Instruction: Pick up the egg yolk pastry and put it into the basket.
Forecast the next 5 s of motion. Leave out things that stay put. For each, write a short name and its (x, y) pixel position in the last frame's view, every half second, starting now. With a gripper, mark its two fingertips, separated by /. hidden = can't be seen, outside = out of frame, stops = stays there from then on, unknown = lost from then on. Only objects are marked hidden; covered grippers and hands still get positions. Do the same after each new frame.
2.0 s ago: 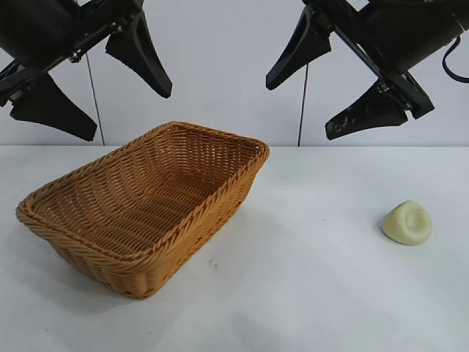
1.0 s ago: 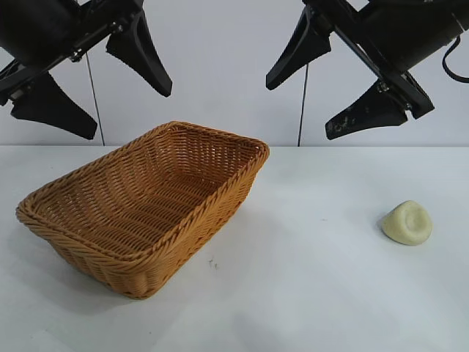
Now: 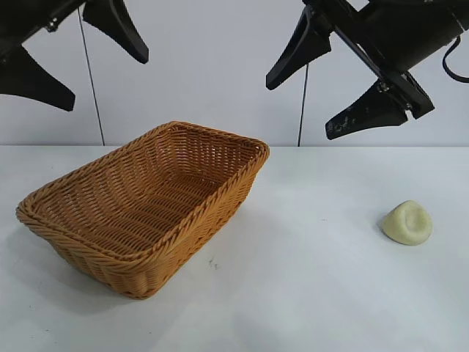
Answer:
brown wicker basket: (144, 208) (144, 208) (144, 208) (144, 208) (144, 208) (144, 208) (144, 208) (146, 206) (157, 200) (172, 194) (188, 189)
left gripper: (73, 108)/(146, 61) (23, 124)/(121, 74) (1, 148)/(105, 92) (7, 200)/(100, 137) (18, 251)/(102, 183) (36, 273)/(109, 205) (45, 288)/(107, 228) (64, 266)/(92, 237) (71, 245)/(83, 226) (75, 216)/(85, 206) (78, 184)/(91, 183)

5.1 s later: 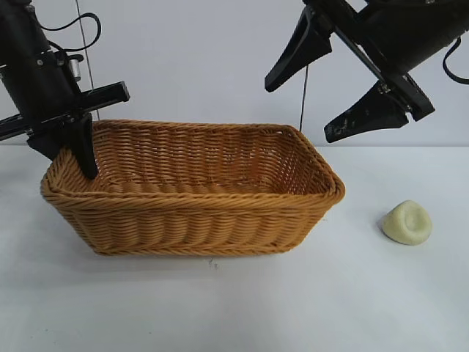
brown wicker basket: (192, 188) (194, 199) (196, 209) stops
left gripper: (79, 176)/(92, 177) (86, 188)/(100, 189) (91, 197)/(106, 199) (80, 195)/(115, 190) (53, 154)/(116, 142) (39, 104)/(103, 95) outside outside outside outside outside
right gripper: (267, 89)/(327, 139) (267, 89)/(327, 139) (267, 89)/(327, 139) (267, 89)/(327, 139) (267, 89)/(327, 139) (267, 89)/(327, 139) (267, 89)/(327, 139) (267, 89)/(327, 139) (267, 89)/(327, 139) (267, 89)/(327, 139) (287, 93)/(351, 132)

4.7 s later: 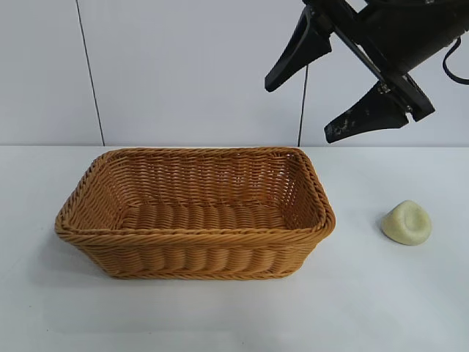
pale yellow egg yolk pastry: (407, 223) (407, 223) (407, 223) (407, 223) (407, 223) (407, 221) (408, 219) (417, 161) (382, 125) (295, 117) (223, 168)
right gripper: (267, 89)/(327, 139) (297, 95)/(364, 128) (383, 125)/(458, 138) (393, 176)/(463, 190) (383, 213)/(449, 227) (395, 214)/(438, 221) (408, 216)/(427, 214) (416, 157)/(434, 155) (379, 120)/(396, 117) (291, 113)/(309, 108) (220, 166)/(235, 161)

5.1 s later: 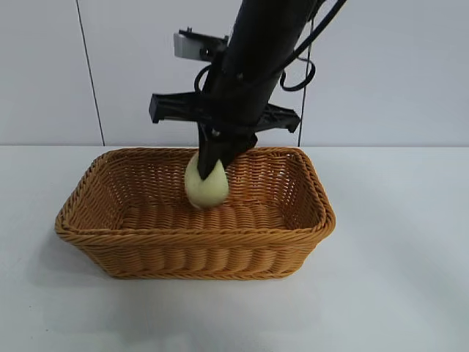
pale yellow egg yolk pastry: (206, 181) (205, 216) stops
right gripper: (203, 179)/(218, 174) (192, 203)/(223, 200) (171, 133)/(246, 132) (280, 116)/(353, 118) (371, 105)/(439, 109) (407, 103)/(468, 109) outside outside outside outside outside

